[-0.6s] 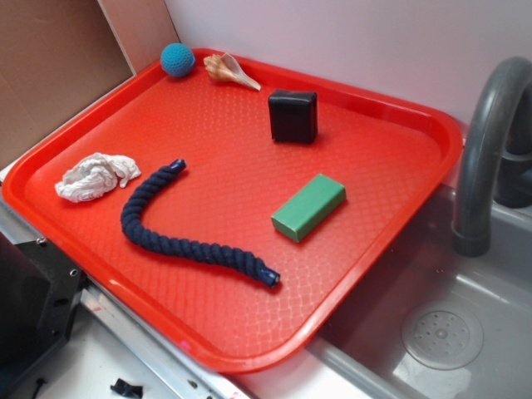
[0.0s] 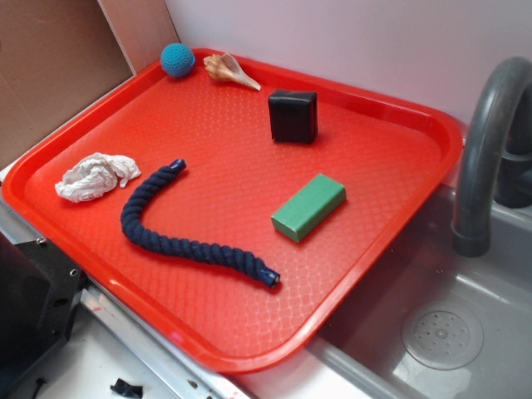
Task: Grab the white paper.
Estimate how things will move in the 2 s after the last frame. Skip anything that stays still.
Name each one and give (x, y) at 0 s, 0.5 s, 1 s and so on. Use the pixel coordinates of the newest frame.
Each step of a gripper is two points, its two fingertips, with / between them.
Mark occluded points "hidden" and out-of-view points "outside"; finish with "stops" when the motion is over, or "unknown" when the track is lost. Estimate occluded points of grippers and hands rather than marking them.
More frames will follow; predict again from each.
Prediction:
robot's right gripper: outside/(19, 60) (36, 66)/(50, 96) (66, 116)/(83, 146) (83, 160)/(103, 190) (98, 180)/(116, 210)

